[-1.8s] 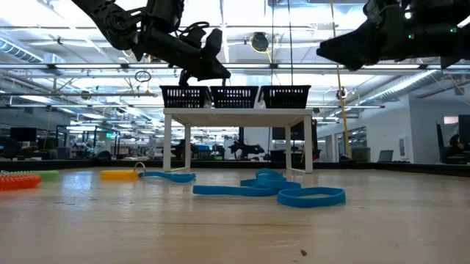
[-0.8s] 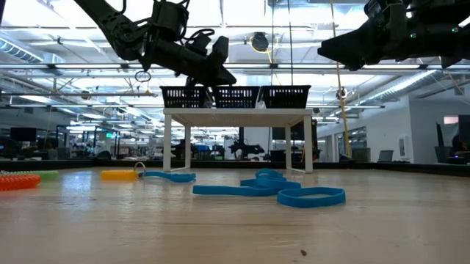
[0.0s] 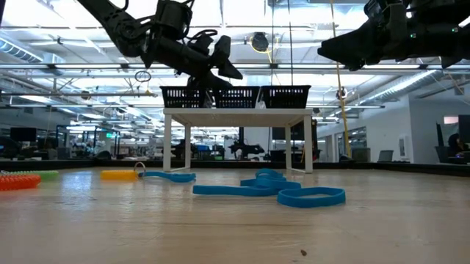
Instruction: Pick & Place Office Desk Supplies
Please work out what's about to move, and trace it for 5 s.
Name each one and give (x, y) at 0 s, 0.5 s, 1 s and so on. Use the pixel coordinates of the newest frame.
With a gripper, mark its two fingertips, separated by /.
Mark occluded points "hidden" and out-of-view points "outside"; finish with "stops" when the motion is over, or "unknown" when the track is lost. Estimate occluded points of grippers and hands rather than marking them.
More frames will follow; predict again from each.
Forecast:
blue rubber band: (311, 197) (311, 197) (311, 197) (311, 197) (311, 197) (311, 197) (311, 197) (311, 197) (313, 197) (316, 195) (330, 158)
robot's left gripper: (233, 85)/(242, 76) (235, 73)/(247, 64) (233, 81)/(245, 74) (233, 84)/(246, 75) (238, 77)/(250, 66) (227, 28)/(235, 15) (191, 20)/(195, 3) (182, 24)/(185, 4) (182, 25)/(185, 4) (182, 26)/(185, 6) (186, 34)/(190, 16)
robot's right gripper: (322, 44)/(319, 49) (322, 44)/(319, 49) (322, 44)/(319, 49) (322, 44)/(319, 49) (322, 44)/(319, 49) (322, 45)/(319, 50) (327, 22)/(318, 31) (309, 60)/(296, 70) (320, 173)/(305, 170) (323, 185)/(316, 183) (308, 135)/(308, 135)

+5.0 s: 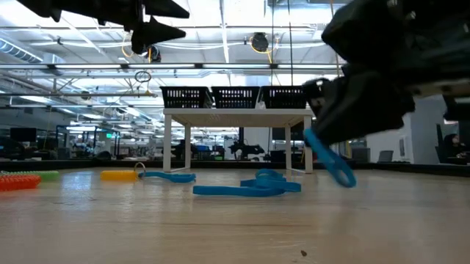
blue rubber band: (330, 158) (306, 90) (289, 74) (268, 61) (250, 51) (244, 48) (243, 59) (243, 70) (241, 75) (240, 77) (239, 81)
robot's left gripper: (186, 34)/(190, 16) (196, 51)/(201, 35) (200, 63)/(206, 49) (201, 60)/(207, 46) (202, 57)/(208, 42) (204, 49)/(209, 35) (168, 24)/(173, 11) (166, 32)/(171, 19) stops
robot's right gripper: (308, 135)/(308, 135) (291, 76)/(291, 76) (279, 69)/(279, 69) (262, 54)/(262, 54) (249, 47)/(249, 47) (243, 51)/(243, 51) (247, 62)/(247, 62) (247, 65)/(247, 65) (246, 65)/(249, 66) (244, 67)/(249, 71) (250, 74)/(255, 75)

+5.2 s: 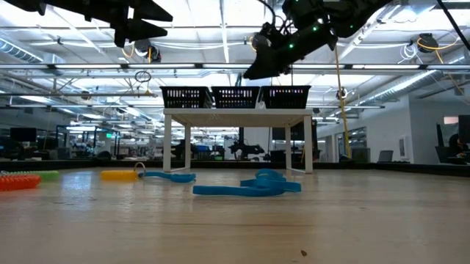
blue rubber band: (269, 175) (269, 175) (269, 175) (269, 175) (269, 175) (270, 176) (271, 169) (269, 139) (266, 111) (256, 90) (247, 76)
robot's right gripper: (251, 75)/(257, 76) (243, 66)/(245, 70) (248, 45)/(242, 53) (267, 98)/(261, 100) (278, 148)/(274, 146) (271, 172)/(268, 170) (271, 169)/(270, 169) (263, 134)/(262, 134) (260, 96)/(260, 96) (247, 76)/(247, 76) (240, 58)/(240, 58)

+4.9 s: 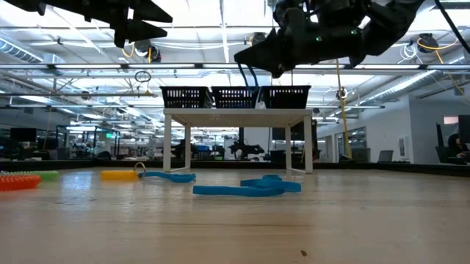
blue rubber band: (248, 76) (247, 74) (245, 74) (238, 80) hidden hidden hidden hidden hidden hidden hidden
robot's left gripper: (168, 33)/(173, 19) (168, 33)/(173, 19) (168, 33)/(173, 19) (168, 33)/(173, 19) (168, 33)/(173, 19) (168, 33)/(173, 19) (170, 29)/(174, 13) (184, 42)/(181, 21) (196, 79)/(192, 58) (221, 91)/(217, 72) (260, 130)/(253, 127)
robot's right gripper: (241, 59)/(241, 59) (236, 50)/(236, 50) (238, 69)/(238, 69) (237, 68)/(238, 69) (235, 71)/(239, 75) (237, 65)/(241, 69) (272, 34)/(271, 41) (311, 36)/(303, 45) (315, 64)/(306, 72) (316, 75)/(307, 83) (313, 74)/(304, 81)

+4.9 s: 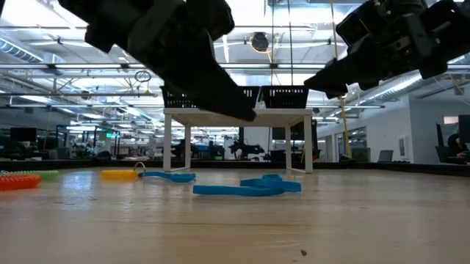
blue rubber band: (271, 185) (271, 185) (272, 185) (273, 184) (275, 183) (279, 182) (278, 158) (269, 91) (251, 33) (233, 26) (227, 48)
robot's left gripper: (253, 118)/(249, 109) (261, 159)/(251, 162) (265, 162)/(257, 165) (268, 183)/(263, 189) (263, 190)/(259, 193) (259, 195)/(257, 195) (260, 178)/(260, 178) (271, 80)/(271, 80) (253, 9)/(253, 9) (233, 23)/(233, 23) (232, 41)/(232, 41)
robot's right gripper: (315, 75)/(306, 82) (313, 74)/(304, 81) (313, 74)/(304, 81) (313, 74)/(304, 81) (313, 74)/(304, 81) (313, 75)/(304, 82) (313, 75)/(304, 82) (313, 75)/(304, 82) (313, 75)/(304, 82) (320, 63)/(311, 71) (330, 49)/(323, 56)

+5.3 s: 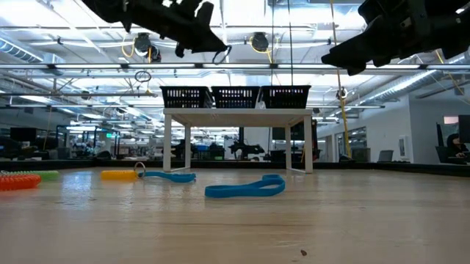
blue rubber band: (222, 55) (230, 66) (231, 69) (228, 73) (223, 77) hidden hidden hidden hidden hidden hidden
robot's left gripper: (226, 48)/(226, 48) (234, 59)/(234, 59) (234, 60)/(235, 59) (234, 63)/(237, 59) (227, 73)/(239, 63) (227, 55)/(238, 43) (174, 31)/(180, 14) (159, 48)/(164, 30) (160, 54)/(165, 36) stops
robot's right gripper: (330, 51)/(323, 57) (330, 50)/(323, 57) (330, 50)/(323, 57) (330, 50)/(323, 57) (330, 50)/(323, 56) (329, 50)/(323, 57) (320, 38)/(313, 48) (287, 100)/(279, 104) (273, 167)/(268, 162) (280, 176)/(277, 174) (280, 176)/(279, 176)

